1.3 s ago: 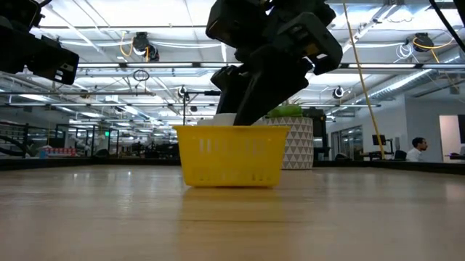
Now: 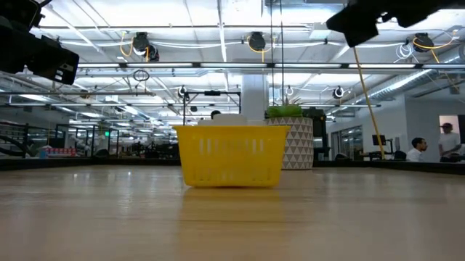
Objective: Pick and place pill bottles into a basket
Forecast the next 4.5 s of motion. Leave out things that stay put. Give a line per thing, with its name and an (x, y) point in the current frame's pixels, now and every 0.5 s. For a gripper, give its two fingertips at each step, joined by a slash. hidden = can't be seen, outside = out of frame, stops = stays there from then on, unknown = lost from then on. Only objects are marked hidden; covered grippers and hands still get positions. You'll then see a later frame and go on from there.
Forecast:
robot's right gripper: outside/(325, 21) (386, 18)/(359, 37) (407, 40)/(378, 57) (409, 39)/(379, 54) outside/(386, 11) outside outside (422, 3)/(391, 21) (423, 34)/(391, 46) (422, 10)/(390, 27)

